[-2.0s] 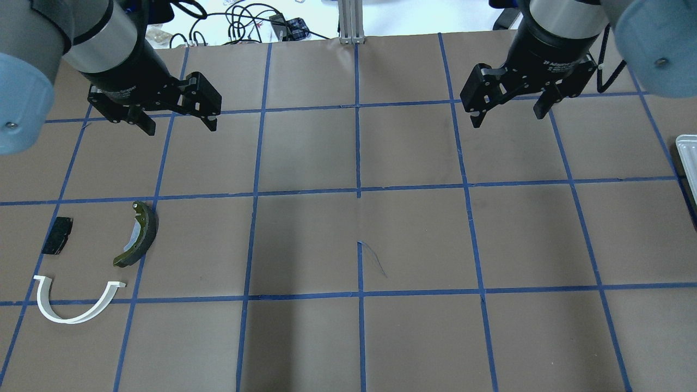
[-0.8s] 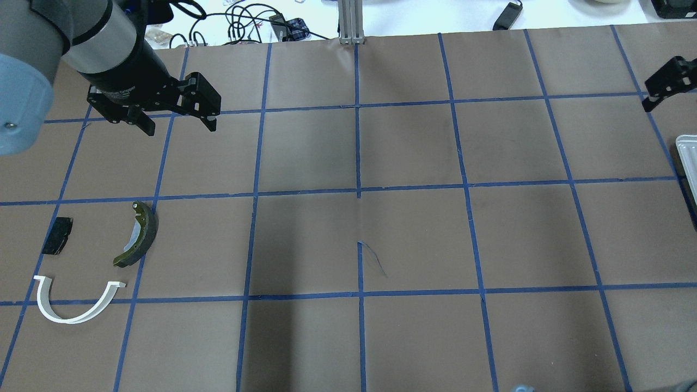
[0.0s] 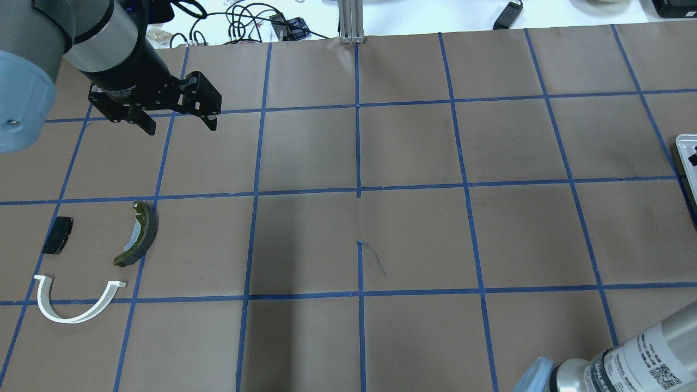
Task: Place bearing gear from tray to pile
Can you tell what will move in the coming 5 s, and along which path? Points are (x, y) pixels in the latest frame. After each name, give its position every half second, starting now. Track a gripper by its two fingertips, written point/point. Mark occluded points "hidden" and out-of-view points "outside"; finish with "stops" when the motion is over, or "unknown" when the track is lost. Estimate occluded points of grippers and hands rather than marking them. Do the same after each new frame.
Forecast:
small black bearing gear: hidden hidden hidden hidden hidden hidden (595, 134) (507, 159) (419, 188) (348, 214) (330, 221)
robot's left gripper: (157, 131)/(213, 127) (157, 130)/(213, 126) (156, 130)/(212, 126) (156, 130)/(212, 125) (156, 129)/(212, 125) (156, 129)/(212, 125) (155, 129)/(211, 124) (155, 129)/(211, 124) (154, 120)/(210, 116) (164, 135)/(217, 132) (169, 140)/(221, 137)
robot's right gripper: outside outside outside outside outside outside (631, 128)/(642, 126) (507, 162)/(519, 161) (387, 193)/(398, 194) (335, 220)/(345, 221) (352, 170)/(392, 171)

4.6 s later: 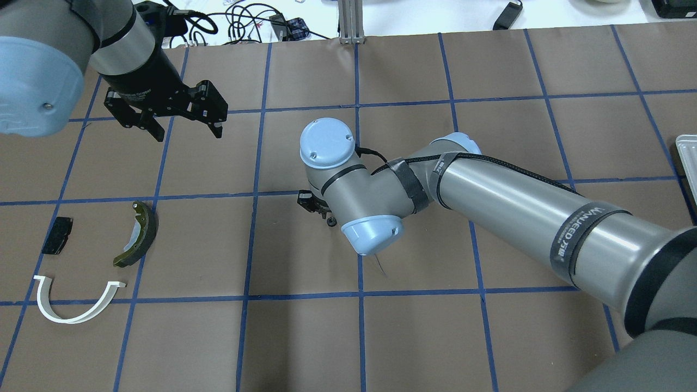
small black bearing gear: (330, 221) (330, 221) (330, 221) (330, 221) (330, 221) (330, 221) (330, 221) (301, 209) (217, 201) (139, 209) (101, 219)
robot's left gripper: (166, 138)/(219, 135) (172, 139)/(223, 136) (210, 169)/(256, 164) (292, 203)/(333, 196) (313, 218)/(352, 215) (314, 224)/(350, 222) (325, 223)/(339, 222) (306, 209)/(316, 208) (213, 196)/(224, 196) (130, 209)/(140, 210) (96, 219)/(105, 221)
robot's right gripper: (331, 214)/(346, 216) (380, 158)/(421, 156) (513, 123)/(556, 117) (623, 138)/(665, 126) (692, 173)/outside outside outside outside outside outside outside

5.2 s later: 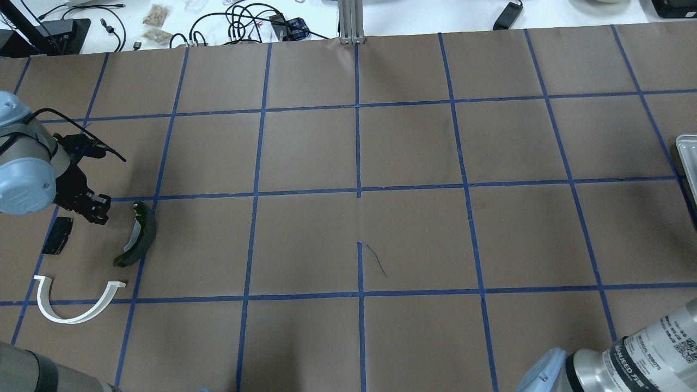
small black bearing gear: hidden hidden hidden (531, 141) (433, 175) (379, 197) (340, 218) stops
robot's left gripper: (94, 221)/(104, 222) (80, 216)/(113, 222) (86, 202)/(124, 209) (111, 183)/(153, 183) (144, 152)/(194, 157) (162, 145)/(214, 153) (164, 146)/(216, 154) (175, 151)/(226, 155) (260, 181)/(306, 178) (311, 218)/(352, 214) (324, 227)/(362, 226)
robot's right gripper: outside outside (647, 127)/(654, 121) (531, 139)/(541, 136) (430, 176)/(440, 174) (362, 205)/(373, 206) (342, 212)/(356, 213) (387, 165)/(429, 164) (476, 116)/(528, 109) (501, 120)/(562, 112) (489, 119)/(549, 113)

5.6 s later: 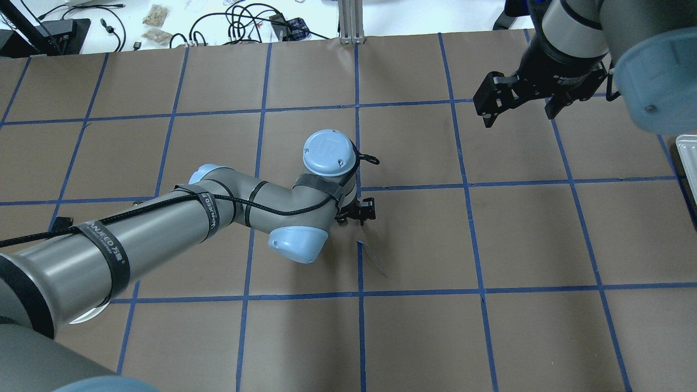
small black bearing gear: (340, 218) (340, 218) hidden hidden hidden hidden hidden hidden (121, 229) stops
robot's left gripper: (324, 223)/(360, 221) (333, 222)/(352, 221) (334, 212)/(346, 212) (288, 186)/(302, 187) (208, 183)/(222, 184) (145, 204)/(158, 206) (118, 217)/(130, 219) (112, 223)/(124, 225) (100, 223)/(127, 227) (89, 207)/(129, 211) (117, 169)/(168, 166)

